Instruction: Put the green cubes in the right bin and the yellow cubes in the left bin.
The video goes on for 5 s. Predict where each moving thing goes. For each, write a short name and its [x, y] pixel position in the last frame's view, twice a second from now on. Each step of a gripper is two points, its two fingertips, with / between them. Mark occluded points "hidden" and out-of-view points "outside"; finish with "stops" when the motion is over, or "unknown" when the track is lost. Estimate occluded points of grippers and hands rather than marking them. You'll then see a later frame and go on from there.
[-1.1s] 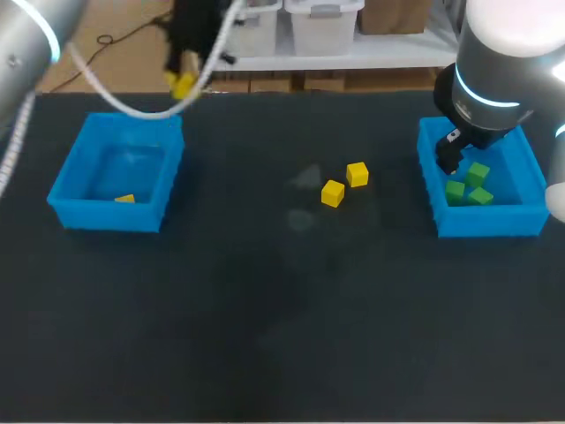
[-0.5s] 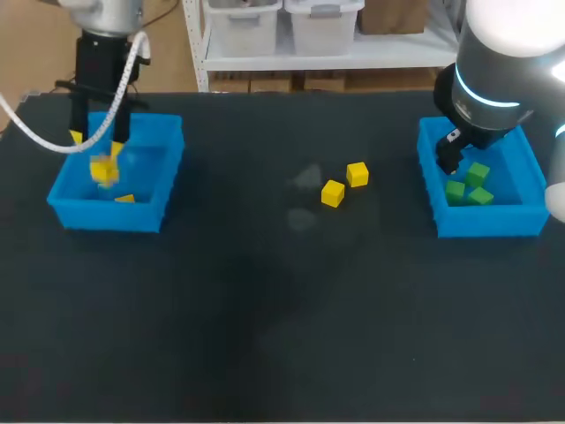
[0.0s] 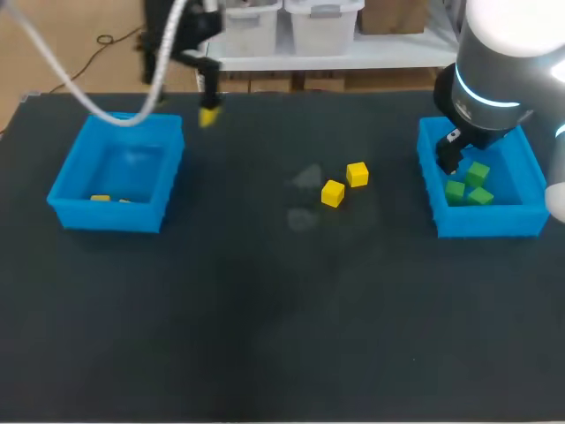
yellow cube: [333, 193] [333, 193] [333, 193] [333, 193] [333, 193] [333, 193] [330, 185] [304, 167] [195, 129] [139, 162] [130, 196]
robot's left gripper: [163, 102]/[207, 122] [271, 130]/[303, 157] [281, 144]/[316, 163] [306, 166]/[342, 186] [308, 176]/[344, 197] [312, 182]/[347, 204] [318, 189]/[336, 201] [308, 161]/[320, 169] [195, 104]/[211, 110] [107, 145]/[126, 148] [155, 100]/[202, 115]

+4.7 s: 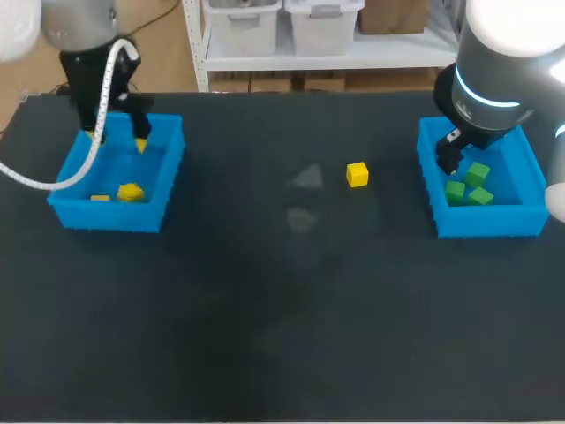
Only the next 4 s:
yellow cube: [358, 174] [358, 174] [358, 174] [358, 174] [358, 174] [358, 174] [359, 177] [321, 141] [273, 95]
robot's left gripper: [103, 144]/[136, 148] [216, 103]/[259, 123] [312, 136]/[338, 165] [329, 149]/[352, 177] [340, 153]/[363, 182] [346, 161]/[368, 190] [352, 171]/[367, 194] [346, 155]/[353, 165] [267, 94]/[279, 103]

